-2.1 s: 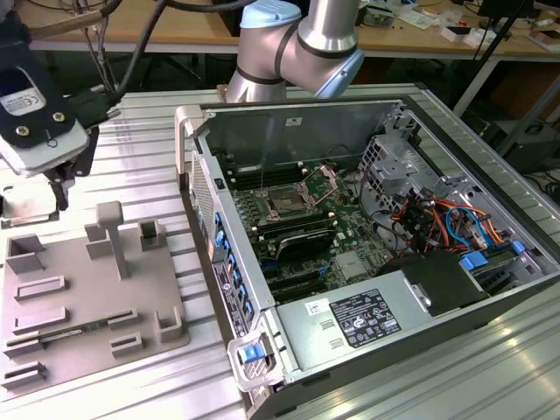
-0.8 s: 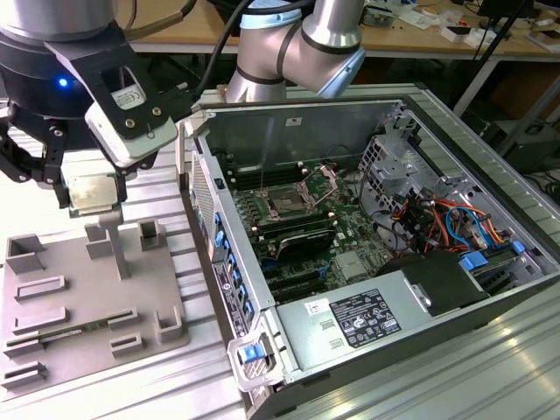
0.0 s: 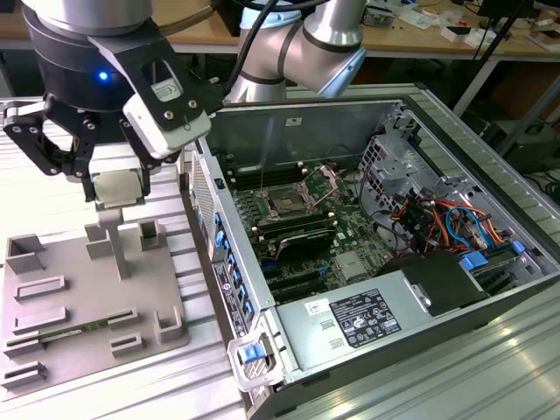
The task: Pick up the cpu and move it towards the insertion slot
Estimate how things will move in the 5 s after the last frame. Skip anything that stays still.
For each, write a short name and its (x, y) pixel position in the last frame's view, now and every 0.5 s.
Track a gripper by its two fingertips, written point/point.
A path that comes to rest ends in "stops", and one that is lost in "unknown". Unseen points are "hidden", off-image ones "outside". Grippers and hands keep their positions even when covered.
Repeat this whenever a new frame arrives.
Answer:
square silver CPU: (119, 189) (129, 188) (139, 187) (151, 185) (168, 183) (182, 181) (195, 179) (210, 177) (228, 174) (244, 172) (258, 171)
black two-finger gripper: (90, 199)/(146, 193) (101, 198)/(156, 192) (112, 197)/(166, 191) (125, 196)/(177, 189) (142, 193)/(193, 187) (157, 192)/(206, 185) (171, 189)/(219, 182) (187, 187)/(234, 180) (205, 185)/(251, 176) (222, 183)/(267, 173) (237, 181)/(281, 172)

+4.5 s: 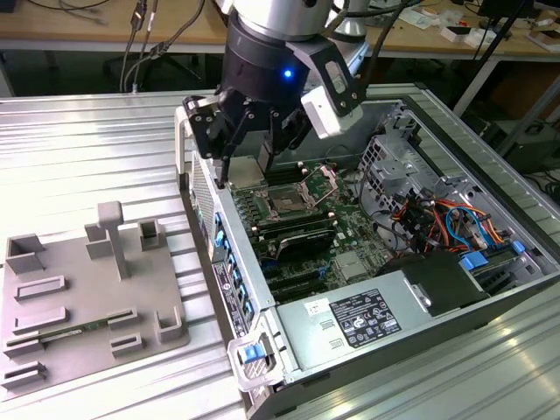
square silver CPU: (244, 172) (258, 171) (270, 169) (279, 168) (287, 167) (292, 166) (294, 162) (299, 157) (311, 153) (320, 150) (320, 147)
black two-finger gripper: (222, 183)/(267, 173) (237, 181)/(281, 172) (250, 179)/(292, 170) (259, 177)/(299, 169) (268, 176)/(307, 169) (273, 175)/(312, 168) (275, 171)/(313, 164) (280, 164)/(316, 158) (293, 159)/(328, 154) (304, 156)/(336, 152) (304, 151)/(336, 148)

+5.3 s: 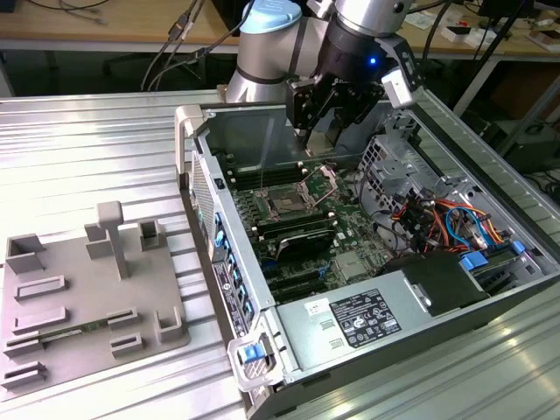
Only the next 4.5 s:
square silver CPU: (319, 144) (318, 143) (316, 140) (312, 136) (310, 132) stops
black two-finger gripper: (303, 149)/(334, 145) (302, 147)/(333, 144) (300, 144)/(330, 142) (297, 139)/(327, 137) (294, 136)/(324, 133) stops

